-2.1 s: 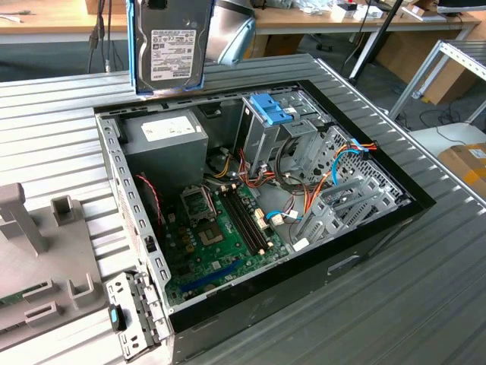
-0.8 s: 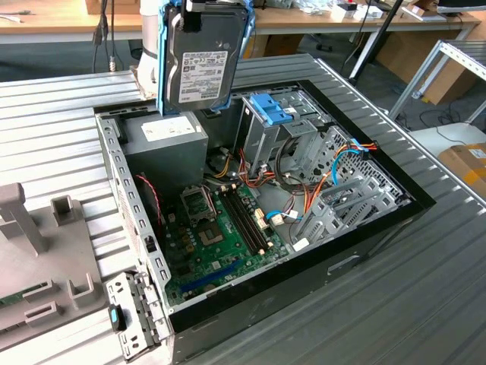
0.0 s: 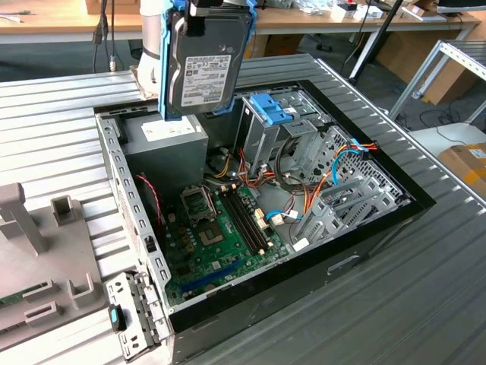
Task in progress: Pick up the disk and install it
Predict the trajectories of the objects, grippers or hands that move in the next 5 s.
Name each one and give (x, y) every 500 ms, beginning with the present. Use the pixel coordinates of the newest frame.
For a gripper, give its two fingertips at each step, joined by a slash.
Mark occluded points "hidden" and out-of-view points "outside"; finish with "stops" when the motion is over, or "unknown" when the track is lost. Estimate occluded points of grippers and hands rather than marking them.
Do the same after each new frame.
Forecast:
hard disk in blue caddy: (206, 63) (208, 65) (211, 69) (218, 77) (224, 84) (230, 92) (233, 95) (235, 97) (236, 100) (238, 101) (240, 104)
gripper: (181, 24)/(191, 37) (182, 25)/(192, 38) (186, 29)/(196, 43) (194, 37)/(204, 51) (202, 46)/(213, 61) (209, 53)/(221, 69) (214, 59)/(226, 75) (216, 61)/(228, 77) stops

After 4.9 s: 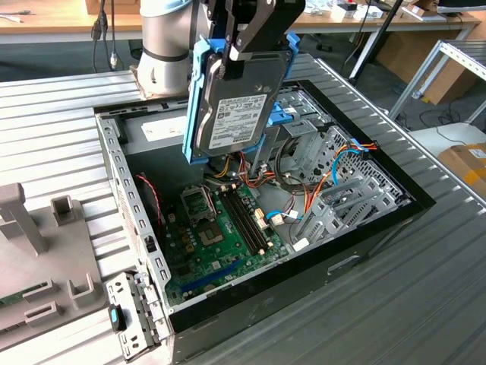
hard disk in blue caddy: (238, 103) (247, 110) (260, 113) (277, 111) (294, 109) (303, 114) (313, 119) (322, 124) (332, 129) (336, 128) (340, 128)
gripper: (218, 63)/(230, 80) (226, 69)/(239, 86) (239, 75)/(253, 92) (263, 71)/(277, 88) (286, 69)/(300, 85) (303, 77)/(318, 93) (325, 93)/(341, 110) (325, 93)/(341, 110) (333, 91)/(349, 108) (339, 90)/(355, 106) (340, 89)/(356, 106)

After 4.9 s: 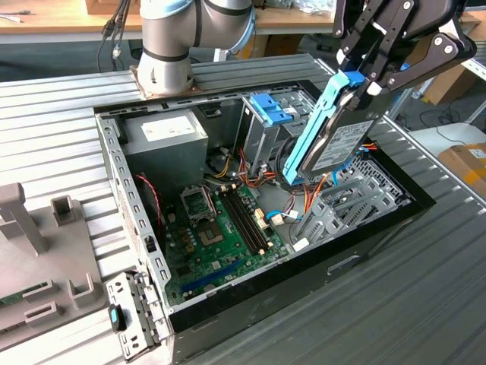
hard disk in blue caddy: (339, 127) (344, 132) (349, 134) (356, 134) (362, 134) (366, 133) (369, 133) (371, 135) stops
gripper: (340, 89)/(356, 106) (344, 92)/(360, 109) (352, 99)/(369, 117) (355, 99)/(373, 117) (371, 96)/(388, 113) (378, 94)/(395, 110) (379, 94)/(396, 111) (382, 97)/(398, 114) stops

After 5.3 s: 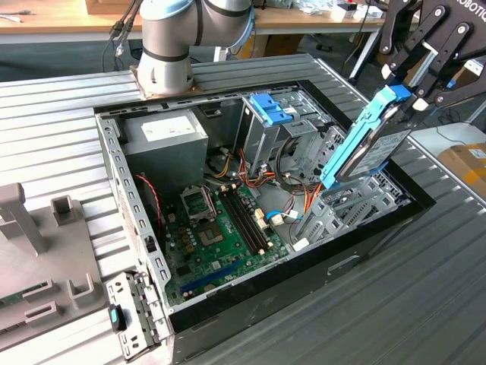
hard disk in blue caddy: (372, 138) (372, 138) (373, 138) (375, 138) (377, 141) (377, 142) (377, 146) (376, 150) (376, 154) (376, 156) (372, 158)
gripper: (382, 100)/(399, 117) (382, 100)/(399, 117) (384, 99)/(401, 116) (386, 100)/(403, 117) (388, 104)/(404, 120) (387, 107)/(403, 123) (385, 112)/(401, 128) (387, 115)/(403, 131) (387, 119)/(402, 135) (386, 123)/(401, 139) (383, 125)/(399, 141)

